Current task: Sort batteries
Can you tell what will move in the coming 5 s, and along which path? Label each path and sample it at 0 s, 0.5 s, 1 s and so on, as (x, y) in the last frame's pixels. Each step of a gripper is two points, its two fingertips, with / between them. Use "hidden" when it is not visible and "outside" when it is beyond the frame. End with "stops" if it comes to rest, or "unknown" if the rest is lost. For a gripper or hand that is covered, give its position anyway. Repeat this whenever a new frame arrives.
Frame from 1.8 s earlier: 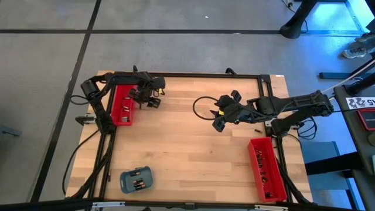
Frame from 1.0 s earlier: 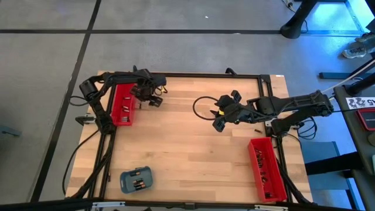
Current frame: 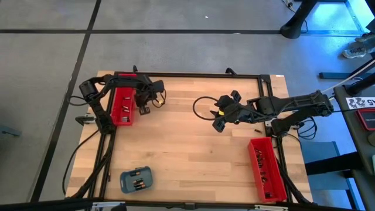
robot's left gripper: (138, 103)/(138, 104) (142, 105)/(142, 105) (151, 102)/(153, 104) (153, 94)/(161, 95) (156, 98)/(162, 99) (157, 100)/(162, 101) (158, 99)/(159, 99) (155, 102)/(161, 102) (156, 95)/(163, 94) (160, 99)/(163, 99) (172, 103)/(172, 104)
robot's right gripper: (211, 111)/(215, 105) (211, 111)/(215, 105) (211, 111)/(215, 105) (211, 111)/(215, 105) (211, 111)/(215, 105) (211, 111)/(215, 105) (210, 112)/(215, 106) (210, 112)/(215, 106) (210, 112)/(215, 106) (210, 112)/(214, 106) (221, 114)/(224, 107)

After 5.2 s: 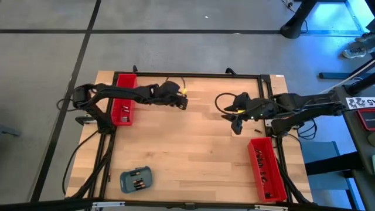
black and copper battery: hidden (203, 91) (203, 102) (202, 107) (201, 108) (212, 117) (223, 125) hidden hidden hidden hidden
robot's left gripper: (185, 101)/(185, 101) (203, 94)/(203, 94) (204, 107)/(203, 107) (204, 107)/(203, 108) (204, 108)/(203, 109) (205, 104)/(204, 107) (205, 104)/(204, 107) (204, 99)/(204, 103) stops
robot's right gripper: (222, 116)/(225, 109) (205, 120)/(206, 115) (207, 103)/(208, 97) (201, 109)/(200, 104) (200, 110)/(199, 110) (207, 109)/(207, 108) (235, 140)/(235, 139) (260, 160)/(260, 159) (259, 161)/(259, 160) (262, 163)/(261, 162) (259, 168)/(259, 166)

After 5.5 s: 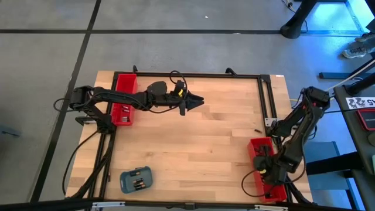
robot's left gripper: (204, 99)/(204, 102) (205, 106)/(206, 111) (164, 122)/(168, 126) (118, 159)/(123, 163) (107, 171)/(108, 173) (110, 178)/(110, 178) (107, 182)/(107, 182) (108, 180)/(108, 180) (111, 183)/(111, 183) (106, 183)/(106, 183) (109, 178)/(109, 178)
robot's right gripper: (260, 172)/(259, 165) (253, 150)/(256, 139) (231, 109)/(239, 102) (218, 112)/(223, 102) stops

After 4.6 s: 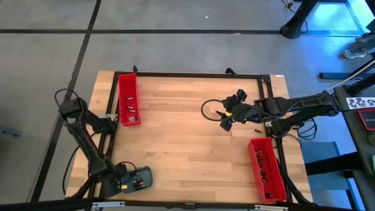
robot's left gripper: (105, 182)/(105, 182) (110, 178)/(110, 178) (109, 168)/(109, 168) (109, 174)/(109, 174) (108, 172)/(108, 172) (108, 172)/(108, 172) (114, 170)/(114, 170) (113, 172)/(116, 176) (115, 171)/(119, 175) (118, 172)/(119, 173) (119, 167)/(120, 168)

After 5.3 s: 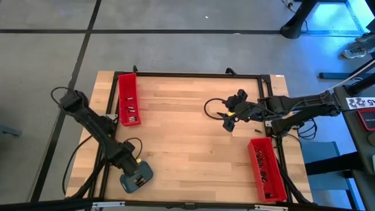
small dark battery: (258, 131) (258, 131) (258, 131) (260, 132) (260, 134) (258, 136) (255, 138) stops
robot's left gripper: (119, 162)/(119, 163) (133, 152)/(133, 152) (171, 134)/(171, 134) (185, 131)/(185, 131) (186, 131)/(186, 131) (191, 114)/(191, 115) (186, 104)/(187, 110) (187, 110)/(190, 114) stops
robot's right gripper: (217, 113)/(222, 103) (221, 112)/(226, 102) (222, 116)/(226, 107) (223, 125)/(228, 116) (223, 129)/(228, 120) (213, 125)/(216, 116) (218, 111)/(223, 104) (246, 117)/(254, 111) (258, 112)/(260, 109) (261, 112)/(261, 112) (262, 114)/(262, 114)

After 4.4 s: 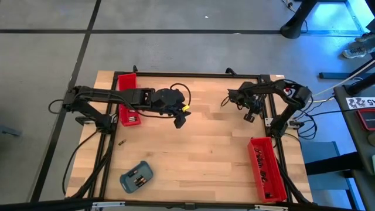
robot's right gripper: (261, 112)/(261, 112) (262, 114)/(262, 114) (258, 110)/(258, 110) (257, 116)/(258, 108) (257, 119)/(258, 113) (258, 119)/(259, 117) (255, 115)/(255, 114) (253, 111)/(254, 110) (255, 130)/(255, 129) (266, 160)/(266, 159) (264, 167)/(264, 166)

